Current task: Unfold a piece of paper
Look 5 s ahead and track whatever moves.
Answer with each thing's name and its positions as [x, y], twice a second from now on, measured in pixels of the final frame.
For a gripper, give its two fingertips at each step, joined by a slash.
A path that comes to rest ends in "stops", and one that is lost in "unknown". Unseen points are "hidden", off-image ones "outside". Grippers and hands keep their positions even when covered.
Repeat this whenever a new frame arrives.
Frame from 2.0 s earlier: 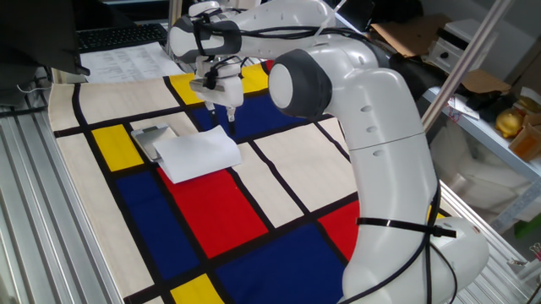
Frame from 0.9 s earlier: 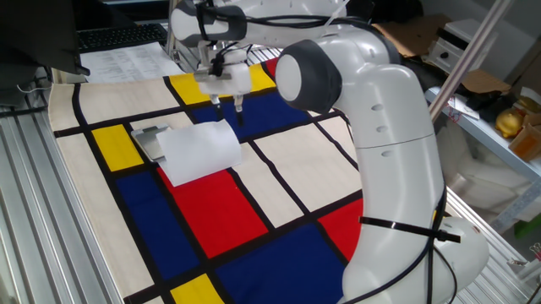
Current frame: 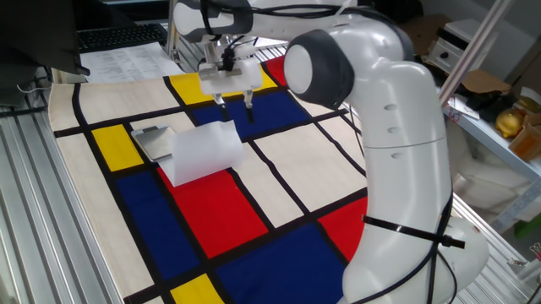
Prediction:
white sheet of paper: [203, 153] [205, 155] [206, 156] [209, 166] [213, 177] stops
gripper: [249, 124]/[228, 124] [258, 129]/[235, 132] [261, 129]/[235, 134] [262, 129]/[234, 136] [262, 129]/[233, 138] [262, 129]/[233, 138] [262, 129]/[233, 138] [241, 135]/[241, 135] [230, 115]/[230, 115] [224, 104]/[224, 104] [221, 97]/[221, 97]

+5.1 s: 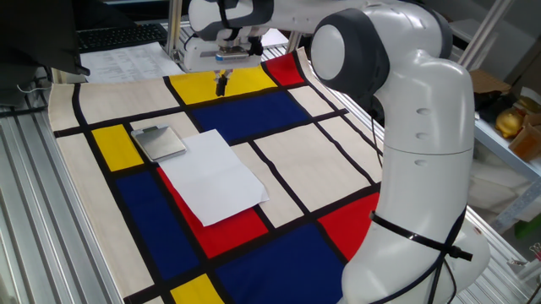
gripper: [220, 95]/[220, 95] [220, 95]/[220, 95] [236, 91]/[236, 91] [245, 97]/[245, 97] [246, 98]/[246, 98] [251, 101]/[251, 101] [254, 108]/[254, 108] [255, 107]/[255, 107] stops

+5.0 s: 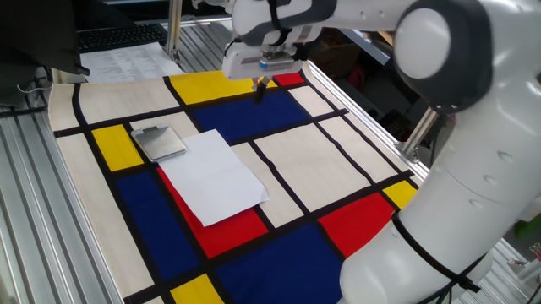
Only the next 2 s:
gripper: [256, 104]/[256, 104] [259, 104]/[259, 104] [259, 104]/[259, 104] [258, 114]/[258, 114] [257, 118]/[257, 118]

